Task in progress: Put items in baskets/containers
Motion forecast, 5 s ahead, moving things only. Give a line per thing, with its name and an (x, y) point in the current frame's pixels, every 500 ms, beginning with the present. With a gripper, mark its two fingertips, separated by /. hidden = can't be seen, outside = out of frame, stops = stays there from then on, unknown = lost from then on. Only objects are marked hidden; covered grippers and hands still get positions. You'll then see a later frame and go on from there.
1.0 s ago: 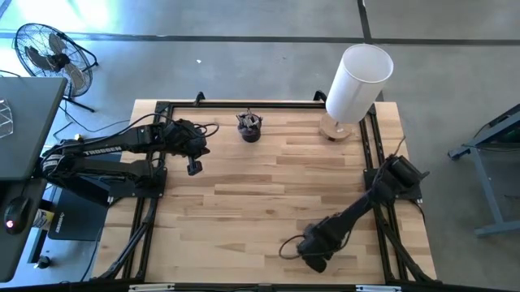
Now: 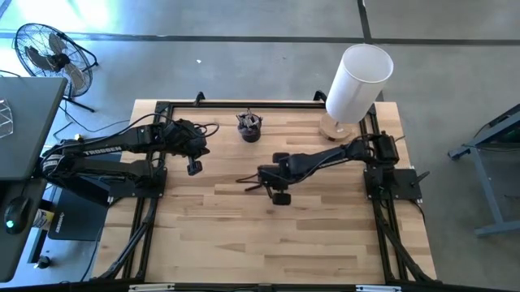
black and white pen: (261, 186) (262, 187) (262, 187) (262, 187) (262, 187) (262, 187) (260, 185) (253, 169) (254, 137) (252, 127) (250, 116)
robot's left gripper: (209, 152)/(209, 152) (212, 149)/(212, 149) (232, 152)/(233, 159) (260, 166)/(261, 175) (272, 175)/(274, 183) (276, 179)/(277, 187) (274, 186)/(274, 187) (275, 171)/(275, 171) (275, 132)/(275, 132) (250, 99)/(250, 99) (255, 108)/(255, 108)
robot's right gripper: (275, 185)/(275, 182) (277, 185)/(277, 184) (299, 191)/(299, 191) (316, 179)/(316, 179) (322, 182)/(322, 181) (323, 182)/(323, 182) (323, 182)/(323, 182) (322, 178)/(322, 178) (320, 175)/(320, 175) (320, 156)/(320, 156) (317, 147)/(317, 147)

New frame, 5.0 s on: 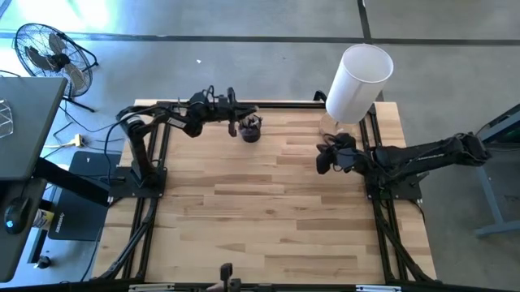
black and white pen: (250, 116) (247, 121) (244, 125) stops
robot's left gripper: (255, 108)/(255, 108) (256, 110)/(256, 115) (254, 106)/(254, 115) (256, 134)/(256, 137) (253, 153)/(253, 153) (241, 154)/(241, 154) (218, 160)/(218, 160) (205, 173)/(205, 173) (200, 185)/(200, 185) (204, 181)/(204, 181) (204, 181)/(204, 181)
robot's right gripper: (317, 147)/(317, 147) (316, 142)/(316, 142) (316, 142)/(316, 142) (314, 165)/(314, 165) (324, 168)/(324, 168) (328, 168)/(328, 168) stops

